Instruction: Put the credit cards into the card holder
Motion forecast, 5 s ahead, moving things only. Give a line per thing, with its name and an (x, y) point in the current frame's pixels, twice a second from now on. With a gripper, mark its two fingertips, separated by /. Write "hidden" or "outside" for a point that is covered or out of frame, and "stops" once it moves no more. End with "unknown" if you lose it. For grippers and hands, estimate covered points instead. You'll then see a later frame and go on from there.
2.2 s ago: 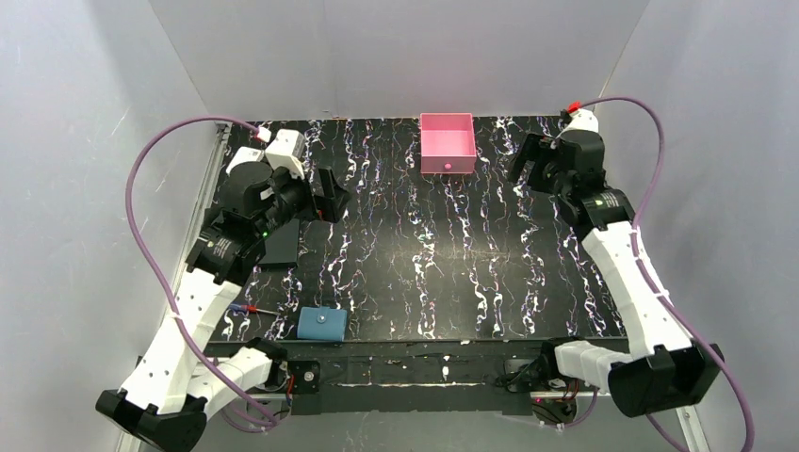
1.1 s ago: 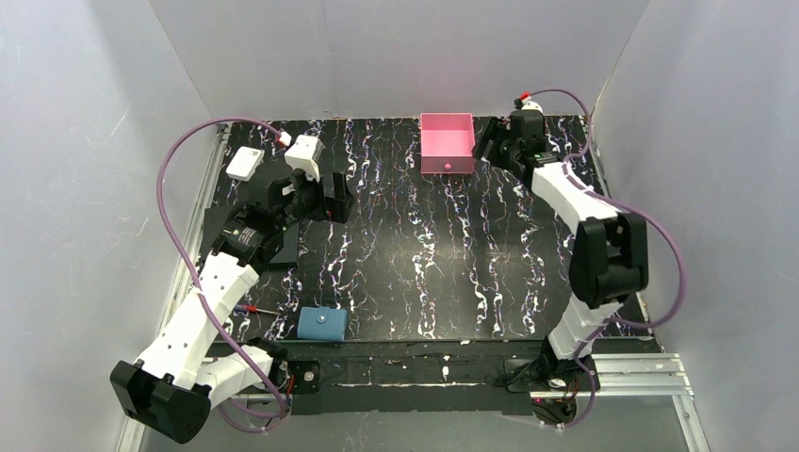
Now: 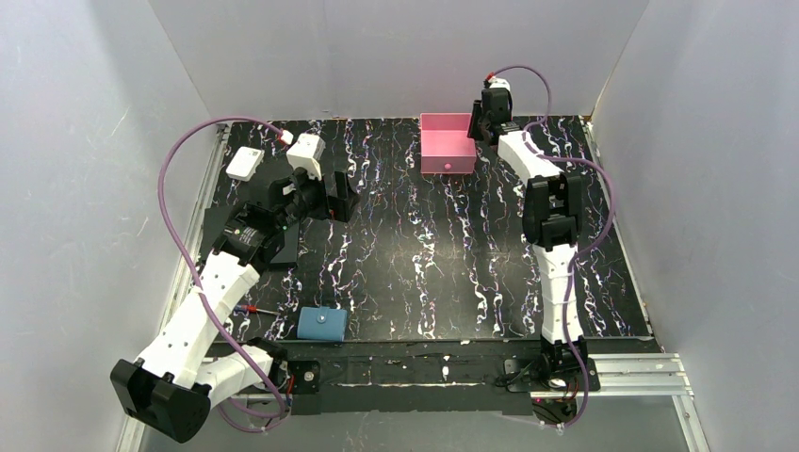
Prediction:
pink open box: (447, 144) (447, 144) (446, 150) (449, 172) (459, 205) (462, 235) (461, 253) stops
robot's left gripper: (323, 185)/(358, 195) (325, 186)/(360, 196) (327, 186)/(361, 196) (330, 187)/(364, 197) (333, 189)/(366, 199) (338, 192)/(370, 202) (343, 200)/(376, 209) (329, 235)/(363, 236) (304, 306)/(335, 287) (295, 330)/(310, 317) (257, 303)/(283, 287)
robot's right gripper: (472, 128)/(482, 129) (470, 135)/(473, 135) (473, 139)/(473, 139) (476, 172)/(477, 172) (495, 210)/(496, 210) (503, 247)/(504, 247) (487, 261)/(498, 266) (467, 270)/(488, 279) (456, 262)/(491, 261) (381, 292)/(398, 270) (331, 323)/(347, 303)

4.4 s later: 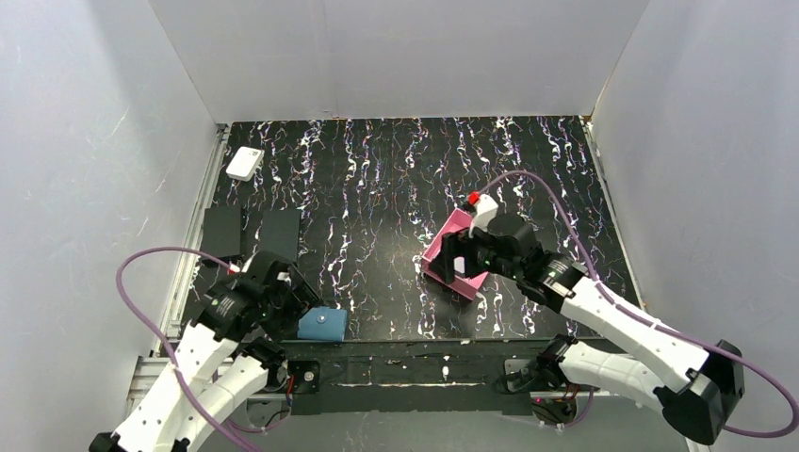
blue card holder: (322, 323) (322, 323) (322, 323) (321, 323) (361, 285) (363, 283) (365, 283) (365, 280) (367, 274) (365, 269) (358, 261)
robot's left gripper: (301, 325)/(324, 304) (276, 318)/(299, 302) (259, 313)/(284, 298) (284, 321)/(310, 304) (336, 320)/(351, 299) (346, 300)/(355, 289) (354, 290)/(360, 282) (356, 279)/(361, 272) (362, 275)/(364, 272) (357, 257)/(361, 256) (350, 268)/(354, 266)
robot's right gripper: (429, 265)/(457, 252) (351, 309)/(363, 292) (327, 319)/(344, 303) (337, 311)/(338, 311) (384, 280)/(384, 280) (387, 280)/(387, 280) (386, 279)/(386, 279) (385, 277)/(385, 277) (385, 276)/(385, 276) (375, 279)/(386, 272) (360, 270)/(373, 263)

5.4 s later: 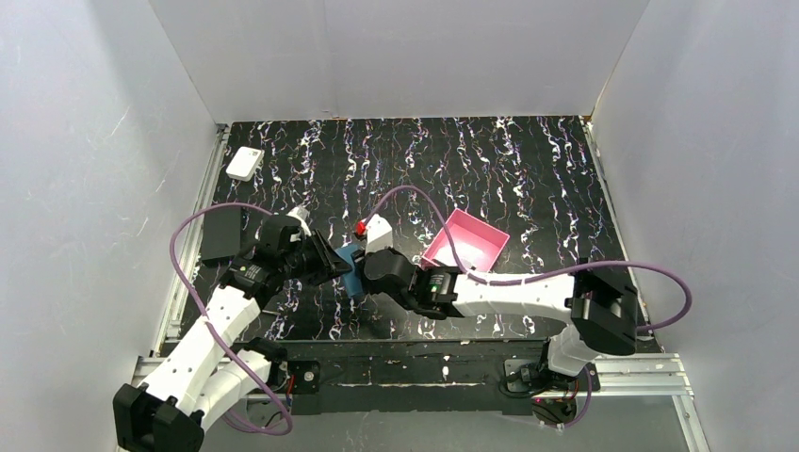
blue card holder: (352, 270) (354, 268) (356, 271) (351, 276) (351, 276) (359, 274) (365, 274) (371, 276) (379, 280) (375, 287) (370, 286)
robot's left gripper: (347, 270)/(351, 268) (345, 271)/(349, 269) (348, 275)/(352, 273) (345, 282)/(349, 279) (344, 282)/(348, 280) (350, 274)/(354, 274) (356, 275)/(359, 277) (360, 277)/(362, 279) (370, 289)/(374, 288) (336, 297)/(365, 287) (342, 291)/(362, 286)
robot's right gripper: (357, 268)/(371, 261) (389, 251)/(391, 250) (367, 270)/(380, 256) (353, 271)/(359, 266) (382, 258)/(382, 258) (374, 259)/(393, 240) (384, 276)/(394, 265) (393, 266)/(394, 266) (399, 284)/(399, 284) (388, 288)/(389, 288) (387, 287)/(387, 286)

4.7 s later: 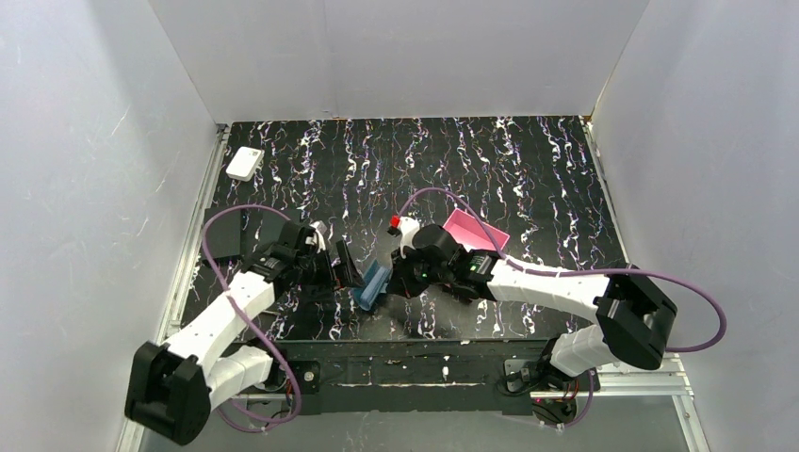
robot's left gripper: (336, 295)/(365, 286) (342, 291)/(363, 285) (341, 287)/(361, 283) (345, 287)/(357, 284) (345, 288)/(355, 286) (346, 280)/(360, 276) (335, 279)/(351, 273) (348, 279)/(360, 273) (348, 281)/(364, 272) (358, 276)/(368, 270) (366, 286)/(375, 280)
robot's right gripper: (388, 288)/(388, 288) (387, 287)/(388, 286) (401, 297)/(401, 296) (373, 274)/(387, 265) (364, 272)/(370, 269) (390, 297)/(390, 297) (389, 296)/(389, 296) (387, 296)/(387, 296) (387, 296)/(387, 296) (385, 297)/(385, 297) (388, 293)/(396, 290)

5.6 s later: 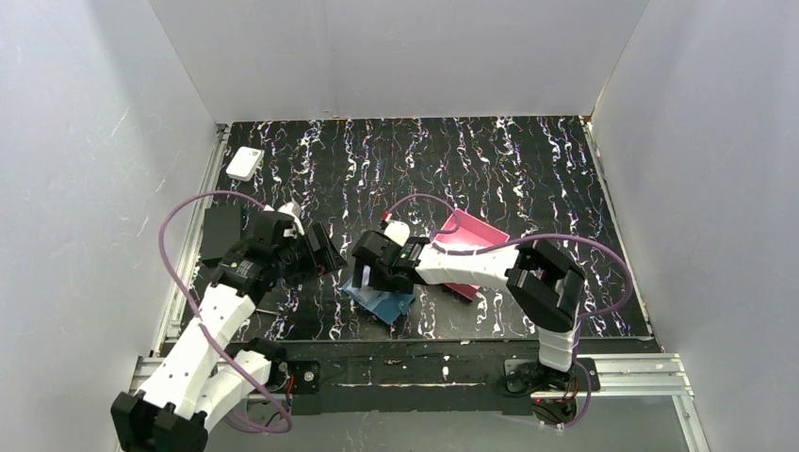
robot's left gripper: (319, 273)/(345, 264) (282, 279)/(316, 266) (273, 285)/(307, 271) (269, 285)/(304, 270) (268, 284)/(302, 270) (276, 283)/(309, 270) (317, 298)/(337, 289) (336, 297)/(345, 292) (344, 298)/(349, 295) (344, 303)/(348, 301) (342, 305)/(346, 303)
robot's right gripper: (359, 282)/(394, 287) (361, 278)/(396, 284) (354, 271)/(388, 281) (352, 273)/(384, 286) (355, 276)/(383, 286) (358, 277)/(382, 284) (354, 286)/(374, 285) (354, 292)/(367, 290) (359, 291)/(367, 290) (371, 295)/(383, 291) (377, 296)/(390, 290)

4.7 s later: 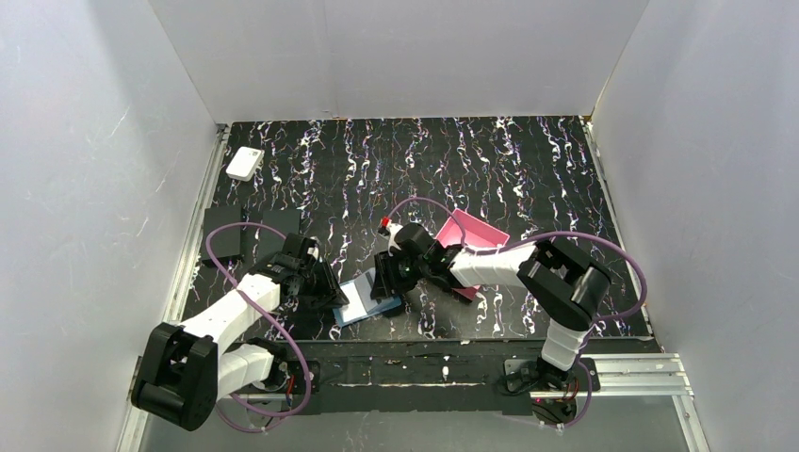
robot's right gripper: (371, 295)/(383, 291) (377, 296)/(390, 290) (367, 294)/(379, 289) (365, 294)/(377, 290) (363, 296)/(374, 292) (356, 299)/(363, 297) (357, 297)/(368, 294) (362, 300)/(378, 301) (359, 302)/(375, 303) stops

